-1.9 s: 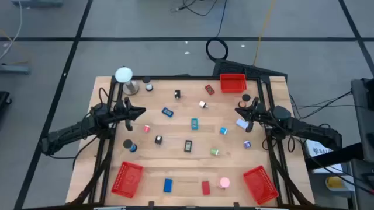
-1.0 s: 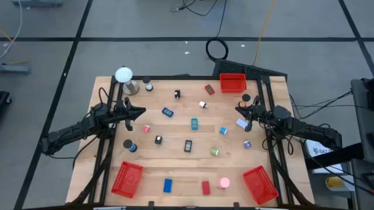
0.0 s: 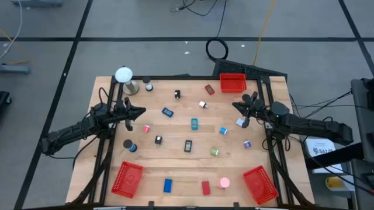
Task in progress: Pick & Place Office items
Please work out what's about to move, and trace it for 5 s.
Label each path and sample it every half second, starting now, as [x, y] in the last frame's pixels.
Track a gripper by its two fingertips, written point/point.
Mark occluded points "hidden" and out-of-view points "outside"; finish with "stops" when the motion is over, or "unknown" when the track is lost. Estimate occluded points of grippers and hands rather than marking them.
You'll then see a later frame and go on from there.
robot's right gripper: [232, 103]/[232, 103] [223, 99]/[223, 99] [216, 98]/[216, 98] [213, 102]/[213, 102] [212, 106]/[212, 106] [208, 97]/[208, 97] [232, 100]/[233, 99] [243, 98]/[251, 96] [241, 98]/[252, 95] [242, 102]/[252, 99] [241, 103]/[248, 101]

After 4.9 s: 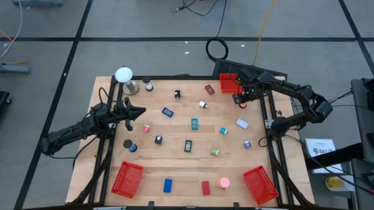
orange bottle with black cap: [244, 101] [241, 89] [239, 79] stops
robot's left gripper: [146, 109]/[146, 110] [146, 109]/[146, 110] [146, 109]/[146, 110] [146, 109]/[146, 110] [146, 109]/[146, 110] [146, 109]/[146, 110] [146, 109]/[146, 110] [145, 106]/[145, 107] [142, 103]/[142, 104] [151, 105]/[151, 105] [163, 112]/[164, 113]
robot's right gripper: [242, 102]/[249, 100] [239, 84]/[246, 84] [237, 80]/[243, 78] [236, 79]/[242, 76] [235, 80]/[242, 77] [237, 76]/[245, 72] [241, 65]/[245, 63] [218, 85]/[218, 85] [216, 103]/[216, 103] [219, 101]/[219, 101] [219, 101]/[219, 101]

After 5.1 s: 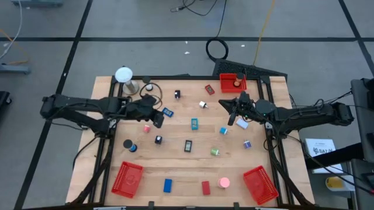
robot's left gripper: [163, 113]/[164, 113] [165, 118]/[166, 118] [162, 115]/[163, 115] [156, 117]/[163, 119] [155, 118]/[163, 125] [163, 111]/[166, 118] [171, 109]/[170, 117] [170, 111]/[167, 118] [169, 112]/[168, 116] [161, 110]/[163, 115] [153, 130]/[156, 133]

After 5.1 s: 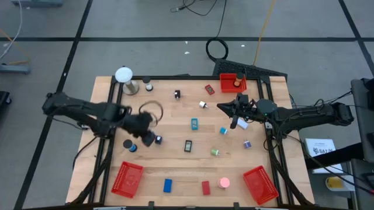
robot's left gripper: [150, 138]/[153, 141] [130, 170]/[134, 173] [129, 174]/[134, 175] [125, 170]/[131, 171] [121, 170]/[130, 172] [122, 171]/[128, 172] [141, 157]/[143, 159] [165, 131]/[165, 132] [177, 114]/[178, 114] [177, 111]/[177, 111] [177, 111]/[177, 112]
robot's right gripper: [217, 105]/[217, 105] [217, 106]/[217, 106] [217, 106]/[217, 106] [217, 106]/[217, 106] [217, 105]/[217, 105] [217, 105]/[217, 105] [217, 106]/[217, 106] [218, 111]/[218, 111] [228, 120]/[229, 120] [230, 133]/[233, 128] [228, 135]/[230, 130]

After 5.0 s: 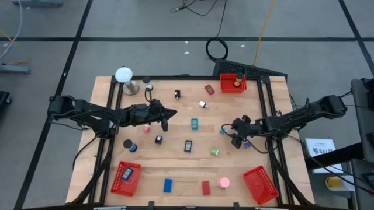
small blue charger plug: [223, 131] [223, 131] [225, 131] [233, 132] hidden hidden hidden [240, 131] [240, 131] [239, 131] hidden
robot's right gripper: [228, 135]/[230, 130] [225, 135]/[227, 131] [223, 135]/[224, 133] [243, 141]/[245, 140] [249, 140]/[250, 139] [246, 139]/[249, 137] [244, 135]/[249, 131] [239, 129]/[248, 126] [237, 130]/[245, 128] [236, 131]/[244, 130] [235, 132]/[242, 131]

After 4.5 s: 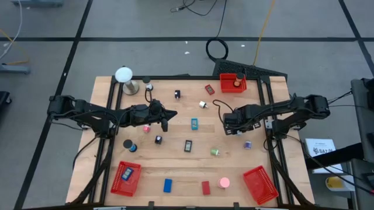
robot's right gripper: [236, 131]/[244, 130] [235, 132]/[242, 131] [236, 135]/[241, 133] [244, 157]/[249, 155] [258, 187]/[263, 185] [258, 191]/[263, 189] [257, 196]/[262, 194] [257, 195]/[262, 193] [257, 198]/[263, 195] stops

